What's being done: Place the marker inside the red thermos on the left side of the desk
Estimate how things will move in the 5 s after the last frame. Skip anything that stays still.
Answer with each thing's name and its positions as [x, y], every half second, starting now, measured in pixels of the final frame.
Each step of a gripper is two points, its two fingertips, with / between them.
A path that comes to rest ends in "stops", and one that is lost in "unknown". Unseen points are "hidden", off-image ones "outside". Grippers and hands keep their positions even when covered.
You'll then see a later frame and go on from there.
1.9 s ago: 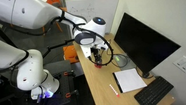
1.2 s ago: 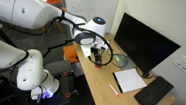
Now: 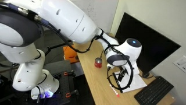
white marker with red cap: [115, 90] [115, 90] [115, 90] [115, 90] [115, 90] [114, 90] [114, 90] [115, 89] [114, 87] [114, 81] [114, 72]
gripper: [120, 80]/[124, 71] [118, 84]/[125, 78] [118, 84]/[125, 78] [114, 89]/[120, 84] [117, 92]/[122, 86] [116, 97]/[122, 91] [115, 96]/[121, 91] [116, 93]/[119, 90] [115, 91]/[116, 89] [117, 84]/[117, 82] [116, 73]/[116, 72]

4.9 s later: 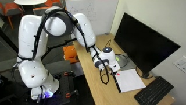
white marker with red cap: [114, 73] [116, 68] [117, 63] [118, 59] [117, 57] [115, 55] [115, 54] [113, 53] [108, 55] [103, 57] [100, 58]
gripper: [116, 75]/[116, 73] [119, 69]/[119, 67] [118, 62]/[119, 60] [120, 62]/[121, 60] [118, 57]/[118, 56] [118, 55]/[118, 54] [117, 53]/[118, 52] [116, 52]/[116, 51] [110, 54]/[111, 53] [104, 57]/[104, 55] [102, 57]/[102, 56]

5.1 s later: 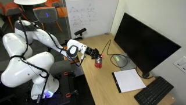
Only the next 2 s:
white marker with red cap: [100, 58] [100, 58] [101, 58] [99, 61] [99, 62]
gripper: [102, 57]/[102, 56] [101, 57]/[101, 56] [102, 57]/[103, 56] [104, 58]/[104, 55] [105, 58]/[106, 51]

